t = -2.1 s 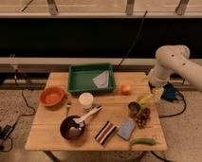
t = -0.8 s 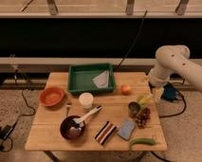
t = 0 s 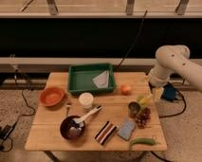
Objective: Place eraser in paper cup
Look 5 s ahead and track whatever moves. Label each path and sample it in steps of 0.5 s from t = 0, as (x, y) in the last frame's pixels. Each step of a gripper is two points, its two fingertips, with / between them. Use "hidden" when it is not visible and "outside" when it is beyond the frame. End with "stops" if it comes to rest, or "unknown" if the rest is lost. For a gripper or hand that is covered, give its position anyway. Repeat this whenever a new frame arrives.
robot's right gripper: (153, 103)/(140, 85) (149, 106)/(134, 88) (132, 116)/(115, 100) (123, 126)/(105, 112) (122, 132)/(104, 118) (116, 133)/(100, 118) (115, 132)/(98, 118) (113, 133)/(97, 119) (115, 133)/(100, 119) (112, 128)/(107, 123) (110, 125)/(109, 124)

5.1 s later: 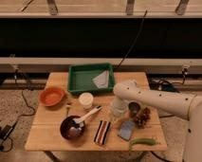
striped eraser: (102, 133) (103, 133) (103, 133) (103, 133) (103, 133) (103, 133) (103, 133) (103, 133) (102, 131) (104, 127) (101, 118)
robot's right gripper: (111, 124)/(109, 123) (115, 126)/(106, 118) (120, 128)/(103, 114) (118, 129)/(101, 116) (117, 133)/(99, 121) (115, 135)/(96, 124) (112, 135)/(94, 124) (110, 132)/(94, 123) (106, 128)/(102, 126) (107, 123)/(106, 123) (105, 113)/(104, 113)

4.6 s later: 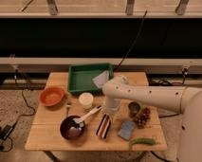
striped eraser: (104, 126) (101, 116) (99, 112) (102, 111) (107, 96) (101, 92) (95, 87) (92, 86) (89, 88) (87, 90) (87, 93)
robot's right gripper: (107, 122)/(106, 121) (104, 112)/(103, 111) (103, 107)/(101, 107) (105, 107)/(104, 106) (109, 93)/(108, 92) (104, 85)/(103, 85) (98, 83)/(97, 82) (95, 82)/(93, 81) (91, 84)/(90, 83) (91, 87)/(87, 84) (96, 91)/(82, 83)

